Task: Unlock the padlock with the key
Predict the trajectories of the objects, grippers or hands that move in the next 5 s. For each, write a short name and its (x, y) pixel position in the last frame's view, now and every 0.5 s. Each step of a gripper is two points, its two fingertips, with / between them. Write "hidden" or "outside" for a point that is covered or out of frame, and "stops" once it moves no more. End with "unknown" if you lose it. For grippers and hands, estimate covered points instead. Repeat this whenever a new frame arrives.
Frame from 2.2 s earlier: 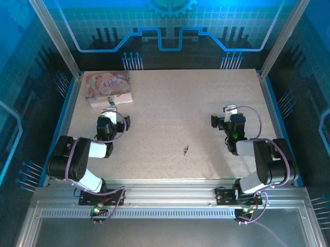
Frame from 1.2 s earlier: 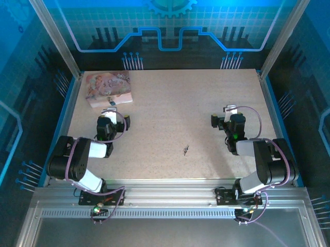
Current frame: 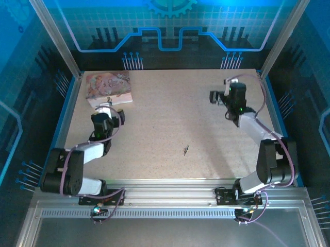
pink illustrated box: (109, 89) (109, 89) (109, 89) (109, 89) (113, 87) (122, 86) (133, 88) (144, 92) (164, 101) (177, 106) (175, 106)
small blue padlock: (111, 102) (111, 102) (111, 103) (110, 103) (115, 101) (125, 99) (137, 101) (147, 106) (164, 116) (177, 121) (176, 122)
robot's left gripper: (100, 113)/(118, 110) (84, 93)/(100, 83) (83, 98)/(96, 86) (81, 95)/(92, 82) (88, 94)/(98, 82) (102, 98)/(113, 87) (109, 97)/(116, 91) (124, 101)/(130, 98) (141, 108)/(149, 106) (151, 112)/(162, 110) (136, 120)/(151, 119)
robot's right gripper: (214, 93)/(231, 93) (152, 80)/(168, 79) (140, 91)/(155, 92) (144, 99)/(159, 99) (148, 97)/(162, 98) (151, 87)/(165, 90) (149, 85)/(163, 88) (155, 85)/(165, 88) (176, 98)/(185, 100) (188, 102)/(199, 105) (195, 104)/(208, 108)

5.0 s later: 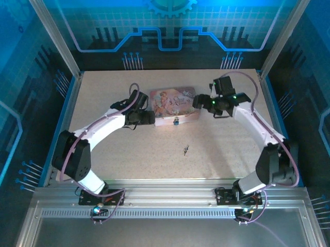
small metal keys on a ring: (186, 150) (186, 150) (186, 150) (186, 150) (186, 150) (186, 150) (185, 148) (183, 146) (176, 142) (168, 138) (166, 138)
robot's left gripper: (136, 120)/(151, 119) (133, 131)/(149, 130) (141, 137)/(156, 137) (142, 138)/(157, 138) (141, 140)/(156, 140) (140, 141)/(155, 142) (140, 142)/(155, 143) (140, 142)/(156, 142) (139, 133)/(152, 135) (153, 135)/(158, 139) (159, 133)/(161, 136)
robot's right gripper: (195, 104)/(209, 109) (196, 145)/(200, 146) (188, 150)/(192, 151) (186, 148)/(190, 150) (185, 149)/(189, 151) (184, 147)/(186, 148) (184, 145)/(184, 145) (183, 144)/(183, 144) (176, 141)/(176, 141) (167, 136)/(167, 136) (165, 135)/(165, 135)

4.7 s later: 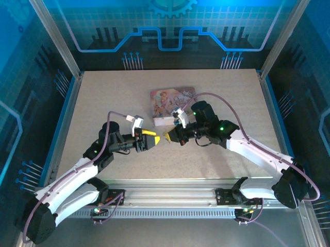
robot's left gripper: (156, 134)/(159, 138) (161, 134)/(162, 136) (162, 134)/(163, 135) (160, 134)/(162, 138) (161, 134)/(161, 135) (162, 135)/(162, 135) (161, 135)/(161, 135) (164, 138)/(164, 138) (165, 138)/(165, 138) (165, 138)/(165, 138) (159, 129)/(162, 136)
robot's right gripper: (166, 135)/(166, 135) (165, 135)/(165, 135) (165, 135)/(165, 135) (163, 136)/(163, 136) (163, 136)/(163, 136) (164, 136)/(164, 136) (176, 131)/(178, 126) (172, 134)/(173, 130) (167, 135)/(167, 134) (167, 134)/(167, 134) (169, 130)/(169, 130)

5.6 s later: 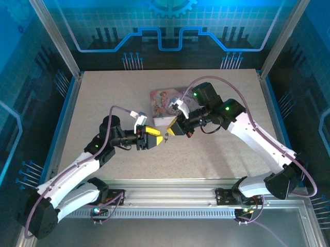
small metal keys on a ring: (167, 137) (166, 137) (166, 138) (167, 138) (167, 138) (165, 136) (156, 142) (151, 147) (149, 150) stops
robot's left gripper: (160, 133)/(162, 138) (164, 134)/(165, 137) (165, 135)/(166, 138) (165, 136)/(166, 138) (165, 137)/(165, 138) (165, 137)/(165, 137) (154, 141)/(154, 141) (148, 147)/(148, 147) stops
robot's right gripper: (168, 131)/(168, 131) (167, 131)/(167, 131) (167, 132)/(167, 132) (167, 131)/(167, 131) (167, 131)/(167, 131) (167, 132)/(169, 127) (175, 127)/(183, 123) (174, 132)/(185, 130) (174, 129)/(184, 128) (172, 121)/(181, 120) (173, 119)/(180, 119)

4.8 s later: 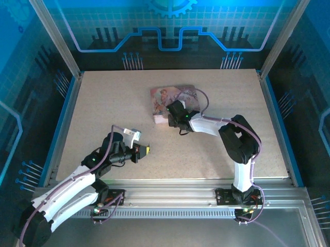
pink illustrated box: (175, 104) (175, 102) (175, 104) (172, 110) (169, 116) (167, 118) stops
small metal keys on a ring: (150, 149) (150, 150) (150, 150) (154, 151) (159, 149) (164, 143) (165, 140) (165, 137) stops
robot's left gripper: (148, 149)/(148, 149) (148, 149)/(148, 149) (148, 149)/(148, 149) (152, 151)/(152, 151) (159, 147)/(159, 147) (163, 142)/(163, 142) (163, 140)/(163, 140) stops
robot's right gripper: (173, 119)/(180, 119) (173, 119)/(179, 119) (175, 120)/(178, 120) (171, 125)/(173, 125) (167, 131)/(169, 131) stops

